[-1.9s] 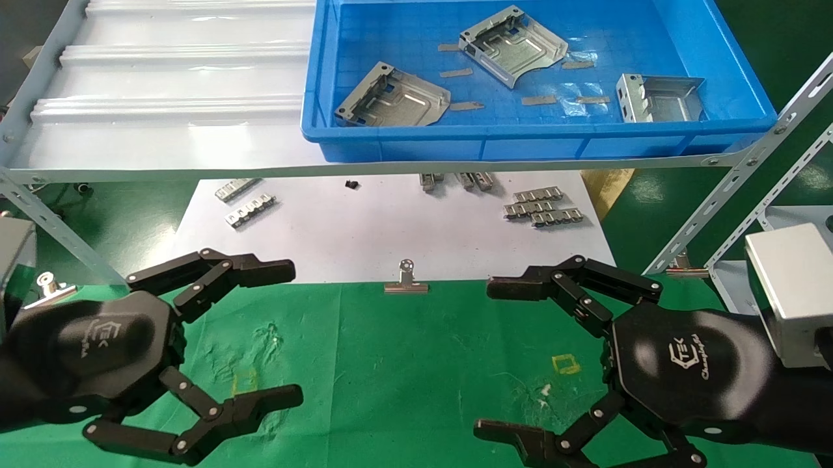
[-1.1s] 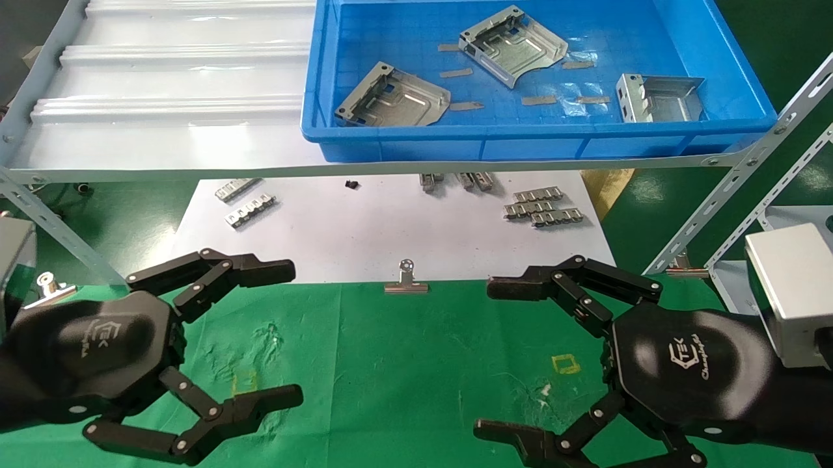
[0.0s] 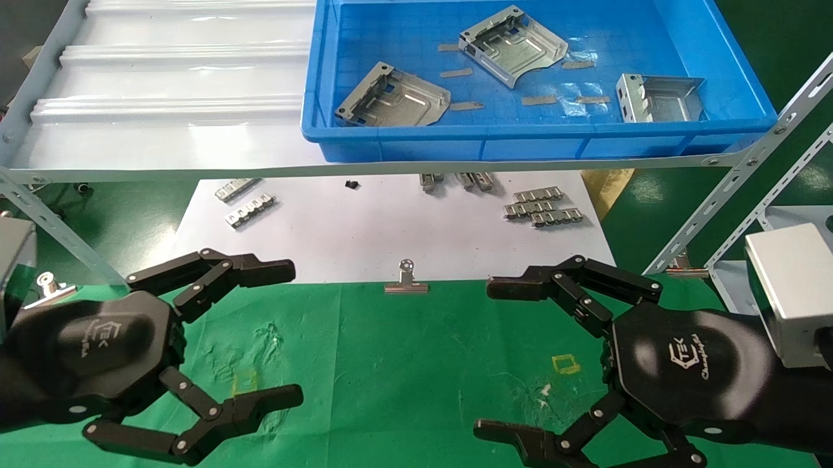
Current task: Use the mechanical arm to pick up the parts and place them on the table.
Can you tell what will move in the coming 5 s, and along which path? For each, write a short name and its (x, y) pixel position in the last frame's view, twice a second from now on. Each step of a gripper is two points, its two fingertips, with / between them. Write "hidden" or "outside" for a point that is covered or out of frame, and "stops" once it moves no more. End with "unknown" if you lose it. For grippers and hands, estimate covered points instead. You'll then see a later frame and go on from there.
robot's left gripper: (302, 409)/(305, 286) (302, 409)/(305, 286) (308, 400)/(310, 291) (321, 376)/(321, 308) (327, 350)/(327, 329) stops
robot's right gripper: (491, 444)/(493, 326) (491, 444)/(493, 326) (491, 444)/(493, 326) (486, 414)/(491, 300) (425, 129)/(461, 73) (439, 68)/(481, 36) (452, 78)/(491, 52) (461, 76)/(489, 58) (471, 76)/(481, 68) (472, 55)/(475, 53) (471, 49)/(473, 46)

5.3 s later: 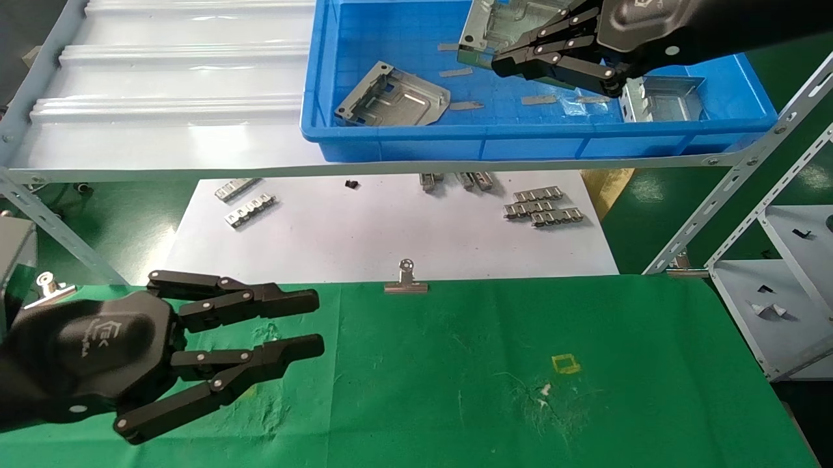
stamped metal bracket: (519, 27) (528, 224) (548, 356) (571, 374) (573, 363) (575, 355) stops
robot's left gripper: (327, 349)/(327, 330) (323, 369)/(323, 313) (310, 396)/(312, 293) (302, 408)/(306, 286) stops
robot's right gripper: (499, 93)/(499, 89) (534, 299)/(533, 294) (569, 430)/(567, 426) (583, 431)/(582, 428) (586, 417)/(585, 413) (585, 406)/(584, 402) (567, 396)/(563, 381) (536, 377)/(532, 334) (527, 388)/(523, 324) (494, 403)/(492, 328) (475, 412)/(476, 327)

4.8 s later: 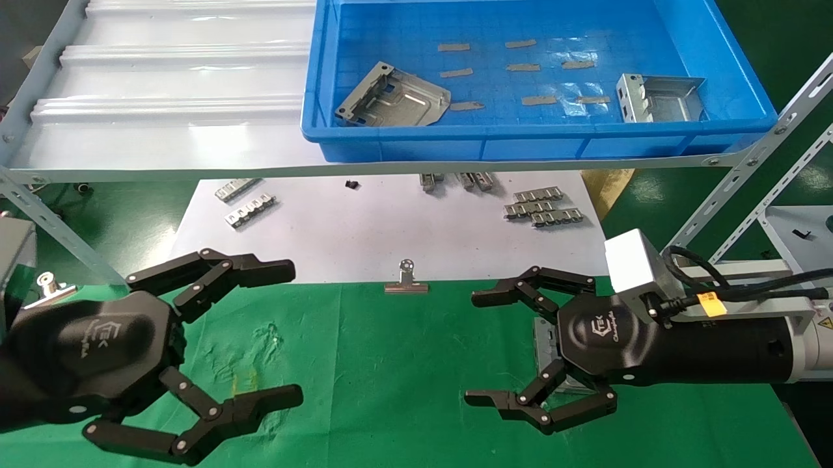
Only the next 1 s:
robot's right gripper: (480, 408)/(480, 328) (474, 418)/(476, 325) (483, 434)/(485, 325)

